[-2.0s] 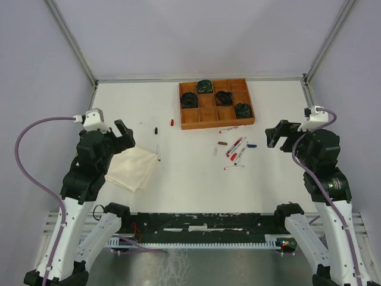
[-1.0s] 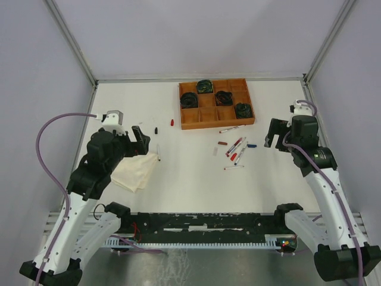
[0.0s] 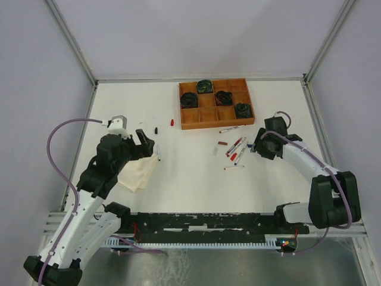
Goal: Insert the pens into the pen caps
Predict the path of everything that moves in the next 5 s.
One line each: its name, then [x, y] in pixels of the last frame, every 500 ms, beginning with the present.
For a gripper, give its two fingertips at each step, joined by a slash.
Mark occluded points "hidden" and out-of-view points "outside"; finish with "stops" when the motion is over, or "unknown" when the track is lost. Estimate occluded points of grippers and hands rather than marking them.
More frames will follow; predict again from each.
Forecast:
white marker with blue end: [241, 153] [241, 153] [241, 153] [242, 153] [240, 153] [237, 152] [235, 152] [216, 155] [202, 156] [195, 157] [193, 158]
robot's left gripper: [133, 144]/[152, 141] [134, 144]/[153, 142] [135, 144]/[154, 141] [135, 144]/[154, 141] [135, 144]/[154, 141] [140, 145]/[158, 143] [166, 146]/[183, 148] [188, 151]/[201, 155] [193, 158]/[203, 162] [193, 160]/[199, 162] [194, 161]/[195, 161]
robot's right gripper: [252, 151]/[262, 155] [241, 149]/[248, 151] [242, 150]/[246, 151] [241, 150]/[245, 151] [243, 149]/[244, 149] [247, 138]/[248, 138] [236, 145]/[237, 146] [216, 149]/[217, 149] [200, 153]/[200, 153] [195, 152]/[196, 152] [193, 154]/[194, 154]

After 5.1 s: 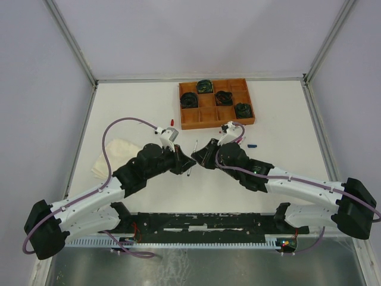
white marker with blue end: [193, 158] [190, 158] [183, 156] [174, 155] [164, 154] stops
robot's left gripper: [194, 161]/[194, 161] [191, 161]/[192, 161] [185, 157]/[186, 157] [175, 158]/[176, 158] [163, 158]/[164, 158] stops
robot's right gripper: [193, 154]/[194, 154] [198, 151]/[207, 152] [220, 151]/[238, 149] [237, 148]/[254, 144] [242, 146]/[257, 144] [243, 141]/[256, 140] [243, 146]/[254, 145] [247, 149]/[254, 148] stops

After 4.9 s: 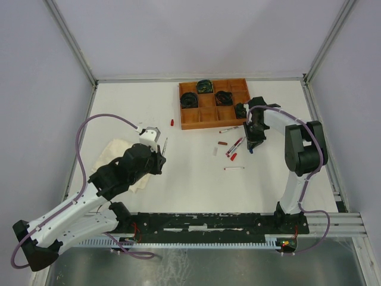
white marker with blue end: [163, 154] [162, 154] [163, 154] [176, 158] [188, 164] [192, 166] [194, 167] stops
blue pen cap: [251, 150] [250, 149] [250, 151] [234, 160] [218, 159] [206, 151] [203, 148] stops
robot's left gripper: [163, 159]/[164, 159] [162, 159]/[163, 159] [162, 157]/[163, 157] [179, 162]/[180, 162] [190, 169]/[190, 169] [195, 171]/[195, 171] [195, 171]/[196, 172] stops
robot's right gripper: [249, 148]/[252, 148] [250, 147]/[250, 147] [251, 146]/[251, 146] [234, 159]/[234, 159] [220, 155]/[220, 155] [207, 148]/[207, 148] [205, 144]/[205, 144] [206, 142]/[206, 142] [206, 141]/[206, 141] [206, 142]/[206, 142] [204, 144]/[204, 144]

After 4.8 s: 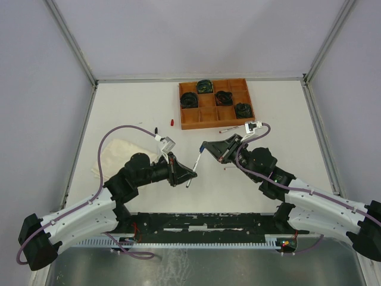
blue pen cap: [202, 147] [202, 150] [201, 153] [199, 155] [198, 155] [198, 154] [198, 152] stops
robot's left gripper: [196, 173]/[196, 174] [196, 174]/[196, 175] [196, 175]/[196, 175] [195, 174]/[196, 174] [195, 173]/[195, 173] [195, 172]/[195, 173] [195, 173]/[196, 174] [194, 169]/[195, 170] [194, 164]/[195, 164] [195, 162]/[196, 162] [195, 165]/[196, 165]
robot's right gripper: [204, 143]/[204, 143] [204, 146]/[204, 146] [204, 148]/[204, 148] [201, 152]/[201, 152] [201, 155]/[206, 155] [201, 144]/[209, 144] [194, 147]/[199, 147] [193, 144]/[195, 144] [194, 139]/[195, 139] [194, 138]/[195, 138] [195, 142]/[196, 142]

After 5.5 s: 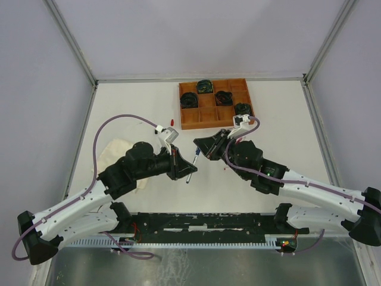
white marker with blue end: [193, 164] [193, 162] [192, 167] [192, 163] [189, 156] [183, 151] [179, 155] stops
blue pen cap: [198, 150] [196, 148] [195, 153] [194, 148] [190, 141] [183, 136] [180, 141] hidden hidden hidden hidden
robot's left gripper: [195, 165]/[196, 166] [195, 162]/[196, 163] [193, 169]/[194, 169] [192, 172]/[193, 172] [191, 153]/[191, 153] [186, 154]/[187, 154] [180, 163]/[181, 163] [180, 164]/[180, 164] [179, 162]/[180, 162] [177, 160]/[180, 160] [176, 157]/[181, 157]
robot's right gripper: [195, 141]/[196, 142] [192, 139]/[194, 139] [190, 147]/[192, 147] [193, 149]/[194, 149] [189, 160]/[196, 157] [201, 164]/[212, 161] [211, 170]/[223, 169] [213, 176]/[226, 174] [216, 179]/[229, 176] [217, 180]/[231, 177] [221, 175]/[237, 171]

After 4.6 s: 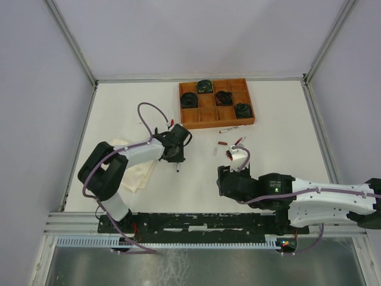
white marker with reddish-brown end: [232, 129] [232, 129] hidden hidden [232, 129] [232, 129] [233, 129] [236, 130] [241, 132] [246, 134] [227, 149]
robot's left gripper: [177, 160]/[180, 160] [176, 154]/[182, 154] [166, 152]/[172, 153] [159, 155]/[166, 156] [159, 156]/[166, 157] [159, 156]/[166, 157] [160, 157]/[166, 158] [160, 157]/[166, 158] [160, 157]/[166, 158] [160, 157]/[166, 158] [158, 153]/[164, 155]
robot's right gripper: [218, 181]/[232, 177] [223, 172]/[239, 169] [221, 156]/[236, 156] [221, 137]/[234, 142] [223, 127]/[233, 133] [225, 127]/[234, 133] [228, 129]/[232, 131] [234, 134]/[236, 135] [240, 140]/[241, 141] [243, 135]/[244, 136] [233, 148]/[234, 148]

